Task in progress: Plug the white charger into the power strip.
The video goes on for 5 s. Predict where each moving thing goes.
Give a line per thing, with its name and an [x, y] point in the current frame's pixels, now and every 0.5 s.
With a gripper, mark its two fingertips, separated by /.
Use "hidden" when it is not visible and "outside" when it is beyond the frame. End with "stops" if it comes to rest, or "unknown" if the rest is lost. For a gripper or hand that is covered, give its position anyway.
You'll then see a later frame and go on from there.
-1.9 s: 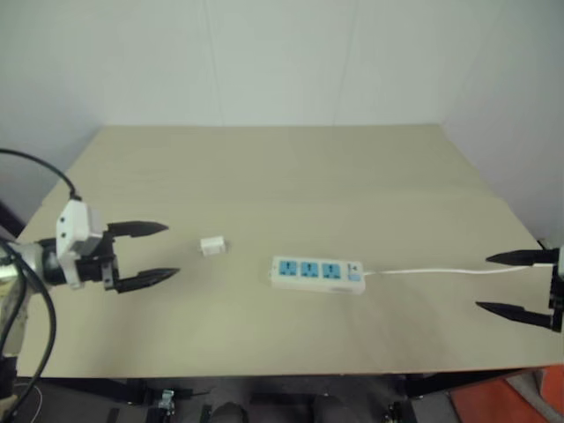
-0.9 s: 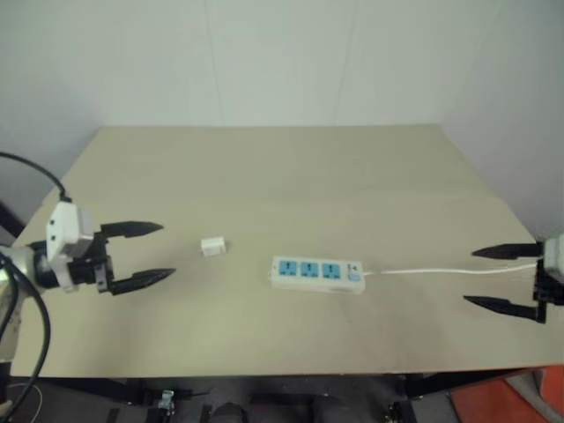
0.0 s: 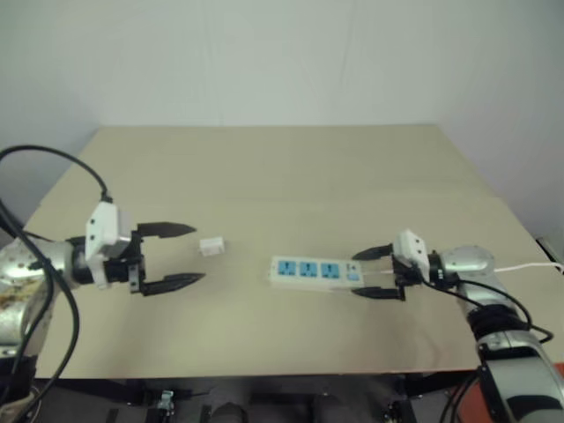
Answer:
white charger: [212, 246] [212, 246] [212, 246] [212, 246] [212, 246] [212, 246] [209, 247] [207, 247] [221, 244] [258, 235] [280, 253]
white power strip with blue sockets: [317, 275] [317, 275] [315, 275] [306, 273] [305, 276] [305, 276] [304, 275] [304, 275] [304, 275] [302, 277] [296, 281]
left gripper: [197, 230]/[206, 274] [196, 232]/[205, 276] [203, 224]/[212, 268] [241, 188]/[248, 232] [240, 213]/[241, 243] [226, 228]/[227, 254] [216, 236]/[219, 260] [216, 242]/[219, 258] [234, 238]/[236, 250] [272, 224]/[274, 235] [294, 241]/[293, 253]
right gripper: [351, 257]/[351, 291] [344, 259]/[339, 292] [344, 262]/[340, 293] [337, 262]/[332, 293] [335, 263]/[331, 296] [335, 263]/[330, 296] [333, 263]/[329, 295] [334, 263]/[329, 295] [334, 263]/[329, 295] [332, 264]/[328, 296] [326, 267]/[323, 299]

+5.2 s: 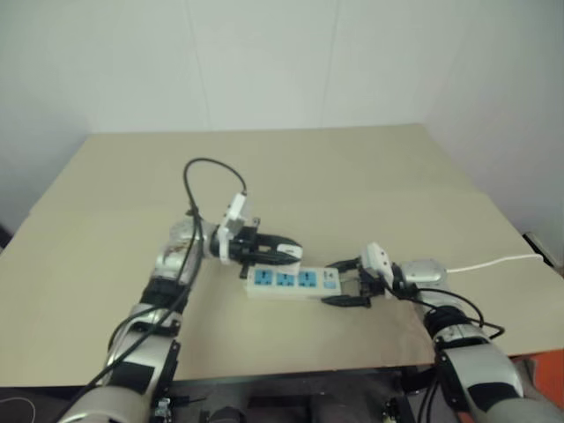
white charger: [289, 260] [299, 267] [307, 275] [310, 276] [308, 278] [306, 282] [305, 285] [304, 287] [305, 287] [312, 285] [319, 285]
left gripper: [302, 248]/[300, 260] [313, 256]/[311, 267] [321, 264]/[320, 275] [324, 266]/[322, 277] [322, 269]/[319, 280] [319, 272]/[318, 285] [317, 276]/[316, 289] [311, 274]/[310, 298] [287, 252]/[289, 288] [230, 234]/[237, 267] [182, 254]/[193, 290]
right gripper: [323, 268]/[321, 300] [323, 270]/[319, 303] [323, 272]/[319, 306] [322, 272]/[318, 307] [322, 272]/[317, 307] [321, 274]/[317, 308] [319, 276]/[316, 309] [319, 277]/[317, 310] [319, 277]/[317, 312] [341, 271]/[340, 308] [404, 265]/[405, 306]

